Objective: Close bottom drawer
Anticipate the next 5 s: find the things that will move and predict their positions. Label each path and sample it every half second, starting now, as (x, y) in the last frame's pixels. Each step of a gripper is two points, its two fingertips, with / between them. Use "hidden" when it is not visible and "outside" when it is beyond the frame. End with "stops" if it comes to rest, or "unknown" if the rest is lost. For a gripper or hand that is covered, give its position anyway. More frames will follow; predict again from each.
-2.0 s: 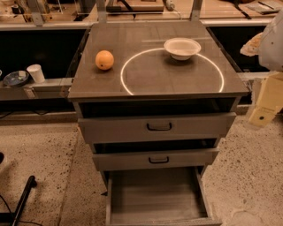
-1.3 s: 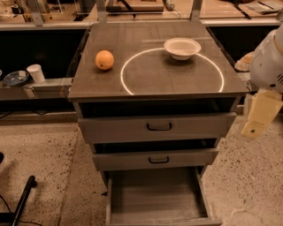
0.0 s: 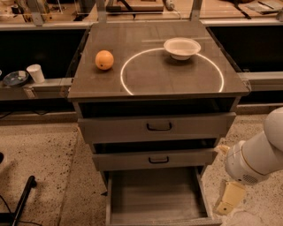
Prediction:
robot gripper with yellow fingers: (215, 148)/(218, 213) (196, 162)/(198, 220) (178, 175)/(179, 224) (173, 174)/(179, 224) (165, 184)/(171, 224) (161, 203)/(162, 223) (160, 219)/(160, 222) (163, 224)/(163, 224) (164, 224)/(164, 224) (169, 224)/(169, 224) (178, 224)/(178, 224)

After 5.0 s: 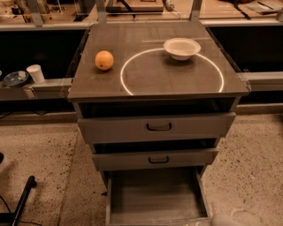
gray drawer with black handle: (157, 198) (157, 198) (157, 198) (157, 197) (157, 194) (156, 192) (155, 188) (155, 184) (155, 184) (155, 183) (154, 181)
robot gripper with yellow fingers: (178, 224)/(178, 224) (186, 224)/(186, 224) (189, 224)/(189, 224) (186, 224)/(186, 224) (180, 220)/(180, 221) (175, 212)/(175, 214) (173, 203)/(173, 205) (171, 195)/(171, 197) (171, 195)/(171, 197) (172, 193)/(172, 195) (174, 190)/(173, 192)

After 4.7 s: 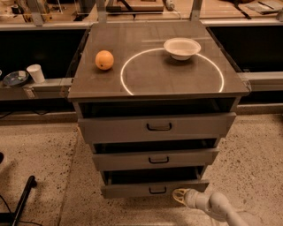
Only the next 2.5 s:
robot gripper with yellow fingers: (173, 192)/(172, 194) (174, 189)/(173, 191) (174, 187)/(173, 189) stops

